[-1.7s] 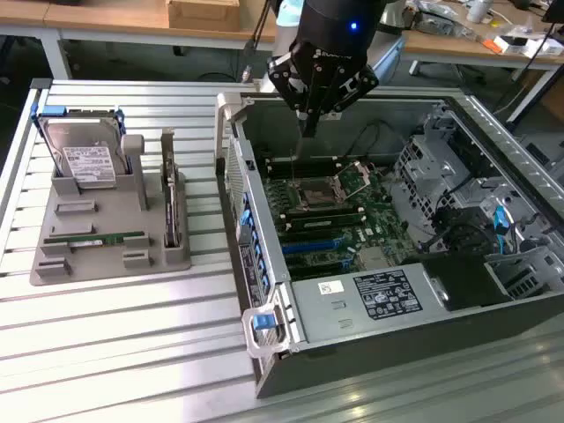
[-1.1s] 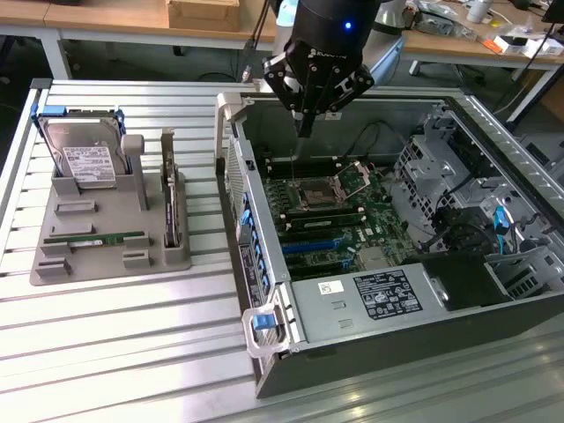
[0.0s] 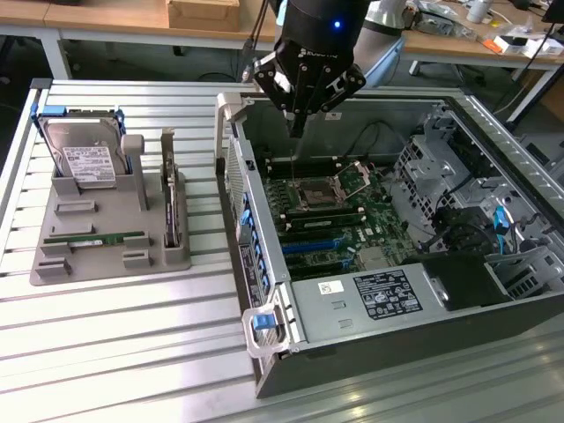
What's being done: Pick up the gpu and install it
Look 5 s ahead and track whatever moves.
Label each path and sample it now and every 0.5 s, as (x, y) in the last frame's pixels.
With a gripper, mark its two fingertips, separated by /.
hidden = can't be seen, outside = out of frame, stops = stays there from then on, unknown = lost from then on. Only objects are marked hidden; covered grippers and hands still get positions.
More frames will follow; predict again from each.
gripper: (296, 134)/(296, 134) (293, 134)/(292, 134) (288, 134)/(288, 134) (285, 134)/(284, 134) (282, 134)/(282, 134) (279, 134)/(278, 134) (275, 134)/(274, 134) (270, 134)/(270, 134) (267, 135)/(266, 135) (250, 135)/(249, 135) (247, 135)/(246, 135)

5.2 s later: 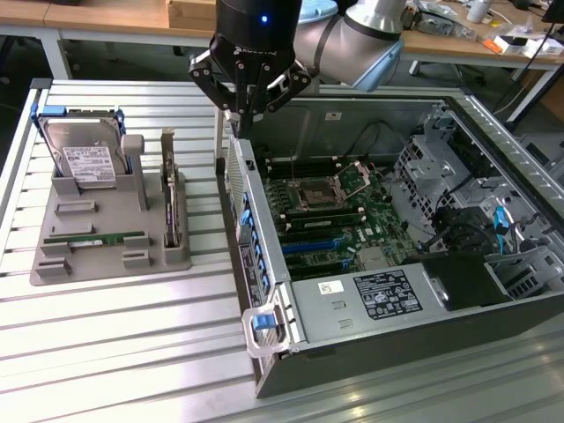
gripper: (246, 135)/(246, 135) (244, 135)/(243, 135) (240, 135)/(239, 135) (234, 135)/(233, 135) (230, 135)/(230, 135) (226, 135)/(226, 135) (223, 136)/(222, 136) (218, 136)/(218, 136) (213, 136)/(213, 136) (208, 136)/(208, 136) (203, 136)/(202, 136)

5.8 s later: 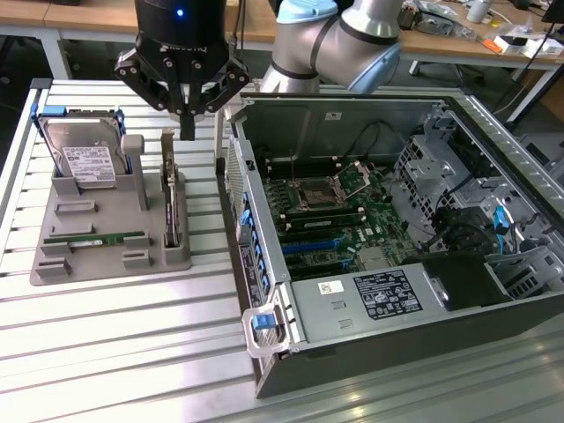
gripper: (190, 136)/(189, 136) (186, 136)/(186, 136) (186, 136)/(186, 136) (185, 137)/(184, 137) (172, 137)/(172, 137) (174, 137)/(167, 137) (183, 137)/(159, 137) (183, 138)/(159, 138) (183, 141)/(159, 141) (183, 143)/(159, 143) (183, 146)/(160, 146)

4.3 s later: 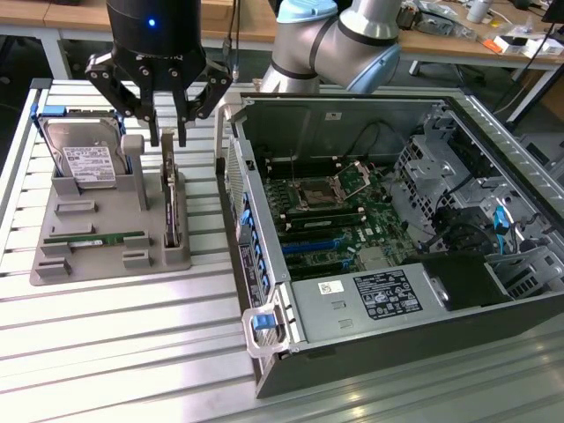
gripper: (183, 142)/(159, 142) (183, 145)/(159, 145) (183, 147)/(160, 147) (183, 148)/(160, 148) (183, 150)/(160, 150) (183, 152)/(160, 152) (183, 153)/(160, 153) (183, 154)/(160, 155) stops

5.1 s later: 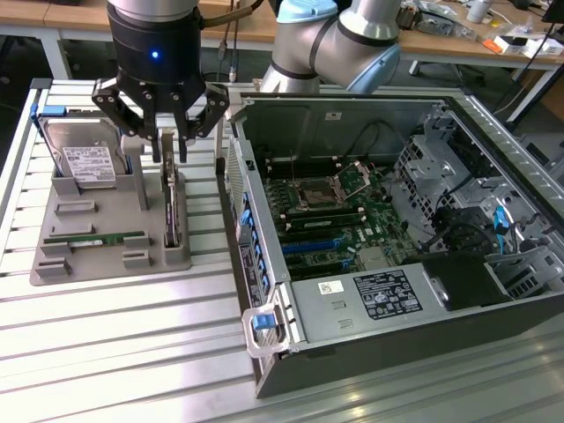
gripper: (184, 159)/(161, 159) (184, 160)/(161, 160) (184, 161)/(161, 161) (184, 163)/(161, 163) (184, 164)/(162, 164) (184, 165)/(162, 165) (184, 166)/(162, 166) (184, 168)/(162, 168) (184, 170)/(162, 170) stops

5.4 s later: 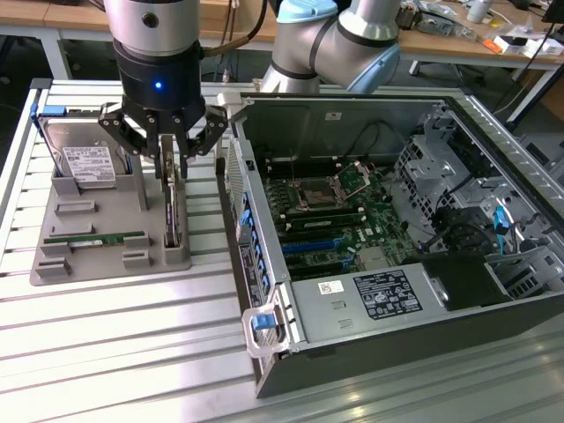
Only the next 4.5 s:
gripper: (184, 175)/(163, 175) (185, 176)/(163, 177) (185, 177)/(163, 178) (185, 179)/(163, 179) (185, 180)/(163, 180) (185, 181)/(164, 182) (185, 183)/(164, 183) stops

